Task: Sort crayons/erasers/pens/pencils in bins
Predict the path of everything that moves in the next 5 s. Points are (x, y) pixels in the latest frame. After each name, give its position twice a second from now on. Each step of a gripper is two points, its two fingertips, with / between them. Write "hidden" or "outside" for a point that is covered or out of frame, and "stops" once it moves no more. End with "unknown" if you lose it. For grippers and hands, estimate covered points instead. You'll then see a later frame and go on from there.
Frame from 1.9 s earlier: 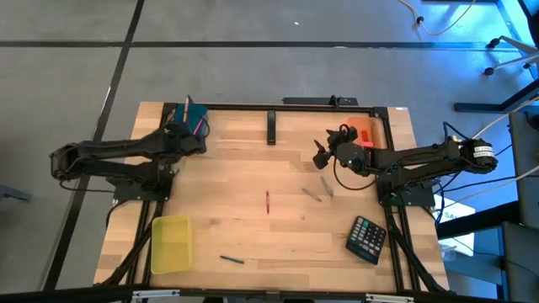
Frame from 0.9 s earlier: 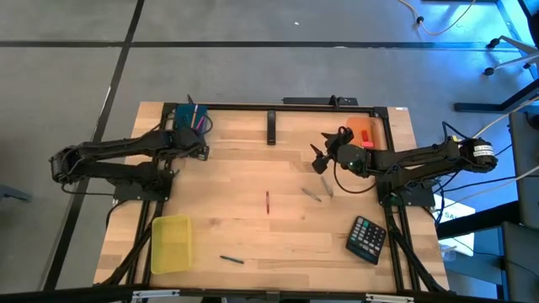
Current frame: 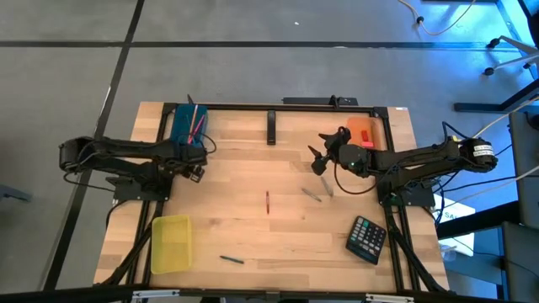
robot's left gripper: (182, 168)/(187, 171) (182, 166)/(187, 169) (179, 171)/(185, 175) (177, 166)/(182, 169) (178, 170)/(184, 173) (175, 169)/(180, 173) (178, 168)/(182, 173) (175, 171)/(180, 175) (174, 172)/(179, 176) (177, 178)/(181, 181) (183, 176)/(187, 179)

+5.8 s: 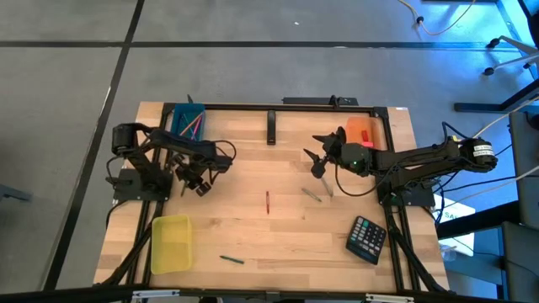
dark gray crayon: (184, 188) (183, 188) (183, 188) (179, 202) (176, 226) (180, 250) (170, 256) (162, 254) stops
robot's left gripper: (181, 181)/(186, 187) (182, 188)/(186, 192) (184, 190)/(184, 191) (184, 190)/(185, 191) (169, 232)/(170, 233) (167, 235)/(172, 239) (229, 237)/(230, 243) (229, 263)/(228, 269) (230, 257)/(229, 263) stops

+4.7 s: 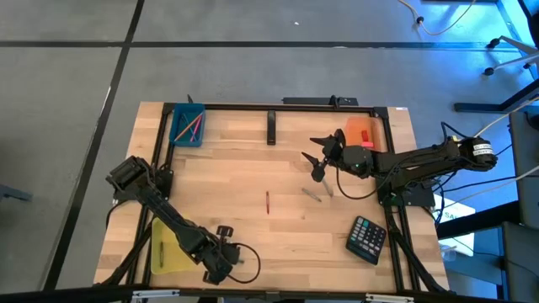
dark green crayon: (232, 259) (230, 257) (224, 251) hidden hidden (174, 237) (173, 233) (172, 230) stops
red crayon: (268, 202) (268, 202) (268, 202) (268, 202) (268, 202) (268, 202) (268, 202) (268, 202) hidden hidden (281, 200)
robot's left gripper: (230, 258)/(229, 261) (229, 258)/(229, 260) (211, 254)/(211, 255) (175, 241)/(176, 242) (162, 232)/(165, 237) (210, 194)/(214, 197) (264, 188)/(268, 190) (265, 195)/(269, 197) (267, 197)/(271, 199) (284, 195)/(286, 199) (301, 193)/(300, 198)

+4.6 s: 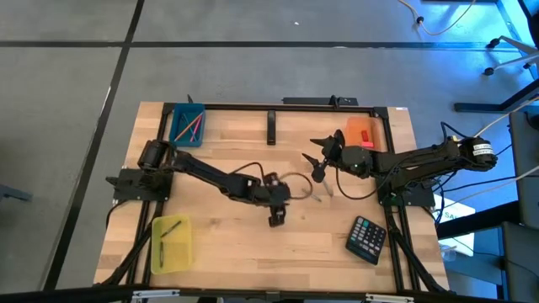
gray crayon: (312, 194) (312, 194) (312, 194) hidden hidden hidden hidden hidden hidden (170, 239) (170, 239)
robot's left gripper: (288, 198)/(289, 203) (304, 188)/(303, 193) (310, 192)/(308, 197) (309, 192)/(308, 194) (300, 190)/(300, 192) (243, 207)/(243, 208) (176, 252)/(177, 253) (166, 240)/(168, 243) (182, 230)/(185, 235) (222, 187)/(225, 192) (217, 173)/(220, 177)
robot's right gripper: (302, 154)/(310, 140) (302, 154)/(310, 140) (303, 153)/(310, 140) (303, 153)/(310, 140) (304, 151)/(313, 138) (305, 151)/(314, 138) (304, 152)/(312, 139) (304, 153)/(312, 140) (311, 171)/(317, 159) (326, 184)/(333, 174) (322, 187)/(329, 179)

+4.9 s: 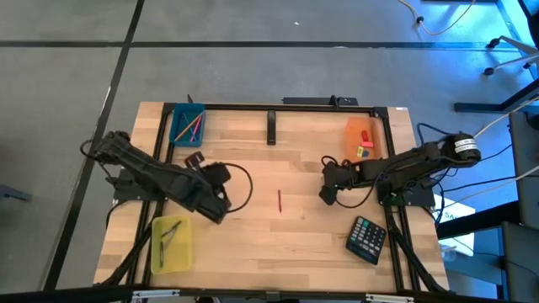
light gray crayon: hidden hidden (327, 186) hidden hidden hidden hidden (275, 205) stops
robot's left gripper: (219, 173)/(222, 178) (216, 174)/(220, 179) (240, 206)/(242, 210) (263, 194)/(264, 199) (270, 199)/(271, 204) (269, 194)/(271, 199) (272, 201)/(273, 206) (272, 195)/(274, 204) (276, 201)/(277, 210) (279, 201)/(280, 208) (279, 204)/(279, 205)
robot's right gripper: (322, 189)/(329, 179) (325, 183)/(326, 181) (298, 184)/(298, 184) (322, 206)/(323, 200) (322, 205)/(322, 202) (319, 203)/(319, 201) (283, 202)/(283, 200) (276, 207)/(275, 204) stops

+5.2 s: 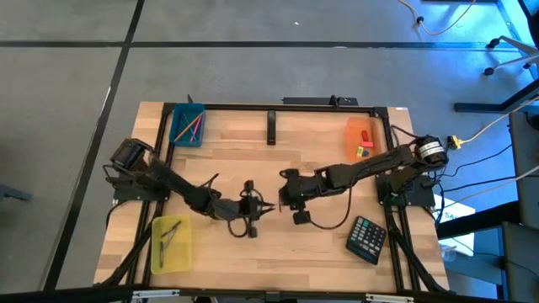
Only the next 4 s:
red crayon: (280, 200) (280, 200) (280, 200) (280, 200) (280, 200) hidden hidden hidden (261, 207)
light gray crayon: (273, 206) hidden hidden hidden (174, 261) stops
robot's left gripper: (276, 207)/(276, 209) (226, 237)/(226, 238) (174, 239)/(175, 240) (168, 242)/(172, 245) (176, 237)/(180, 242) (184, 233)/(188, 238) (182, 227)/(186, 232) (187, 222)/(191, 227) (189, 203)/(193, 208)
robot's right gripper: (281, 206)/(280, 200) (281, 189)/(281, 178) (287, 189)/(288, 179) (287, 193)/(287, 182) (288, 204)/(283, 194) (284, 203)/(276, 197) (284, 199)/(280, 196) (282, 202)/(280, 200) (265, 207)/(263, 206)

